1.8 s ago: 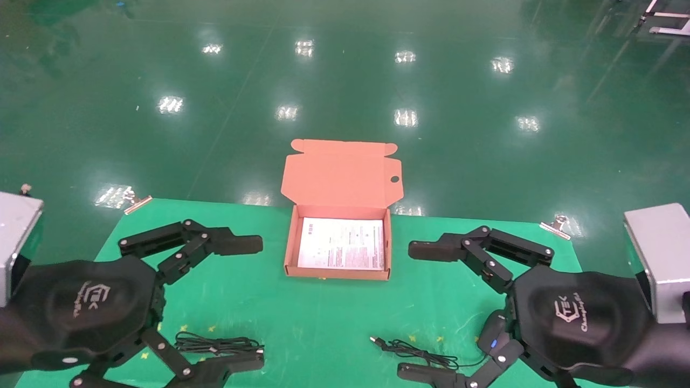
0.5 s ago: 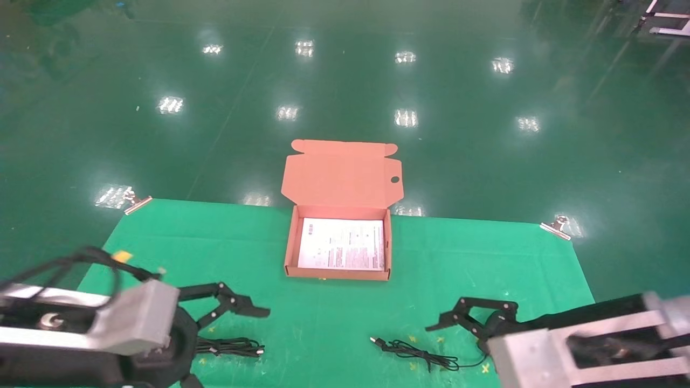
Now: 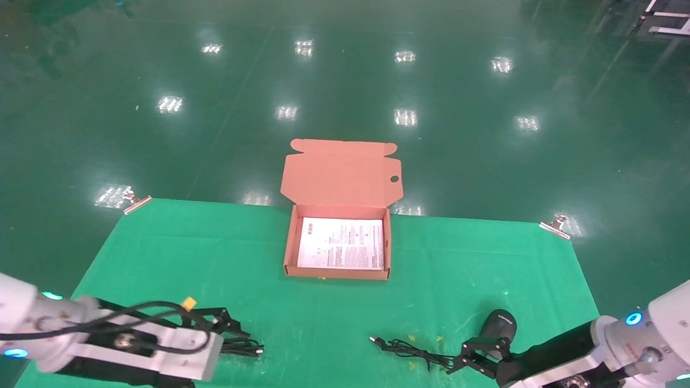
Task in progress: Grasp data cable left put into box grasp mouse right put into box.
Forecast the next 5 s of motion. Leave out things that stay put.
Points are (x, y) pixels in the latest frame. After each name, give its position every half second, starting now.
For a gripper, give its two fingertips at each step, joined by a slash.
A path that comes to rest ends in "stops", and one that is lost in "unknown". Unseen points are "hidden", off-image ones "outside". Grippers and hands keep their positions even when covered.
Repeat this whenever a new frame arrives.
black coiled data cable: (219, 345) (219, 345) (219, 345) (219, 345) (219, 345) (219, 345) (219, 345) (220, 343) (208, 289) (209, 219) (235, 127)
black wired mouse: (496, 331) (496, 331) hidden (496, 331) (496, 331) (496, 331) (496, 331) (496, 331) (471, 286) (434, 223) (358, 138)
robot's left gripper: outside/(242, 347) (211, 387)/(225, 337) (215, 382)/(221, 336) (219, 376)/(221, 332) (221, 374)/(222, 331) (222, 372)/(223, 333) (225, 366)/(225, 339) (226, 357)/(226, 348) (215, 306)/(215, 300) (223, 199)/(222, 194) (239, 143)/(238, 138)
robot's right gripper: outside/(458, 382) outside/(466, 351) (477, 366)/(459, 322) (455, 377)/(443, 331) (447, 382)/(437, 337) (446, 379)/(437, 339) (443, 372)/(437, 346) (441, 362)/(439, 354) (452, 278)/(452, 276) (403, 136)/(403, 134) (346, 74)/(346, 72)

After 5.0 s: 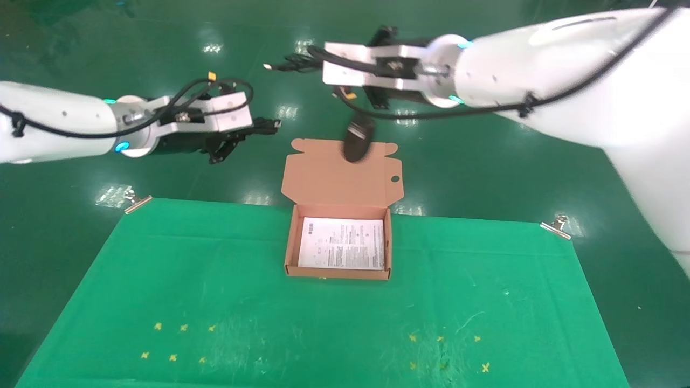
black coiled data cable: (235, 127) (230, 131) (188, 146) (180, 150) (180, 150) (180, 150) (259, 178) (314, 224) (341, 238) (336, 235) (335, 234)
black wired mouse: (358, 138) (377, 128) (348, 180) (321, 229) (326, 253) (329, 259) (337, 259) stops
robot's left gripper: (239, 143)/(238, 138) (225, 146)/(223, 140) (186, 159)/(185, 153) (180, 160)/(178, 154) (180, 160)/(178, 155) (185, 160)/(183, 155) (252, 180)/(251, 175) (314, 221)/(314, 216) (341, 246)/(340, 241) (331, 240)/(330, 230) (312, 193)/(308, 167)
robot's right gripper: (346, 74)/(346, 72) (336, 89)/(336, 86) (321, 148)/(321, 146) (308, 199)/(308, 197) (327, 223)/(328, 221) (338, 231)/(338, 228) (368, 218)/(370, 208) (440, 214)/(447, 186) (471, 227)/(480, 186) (471, 224)/(481, 182) (473, 165)/(484, 118)

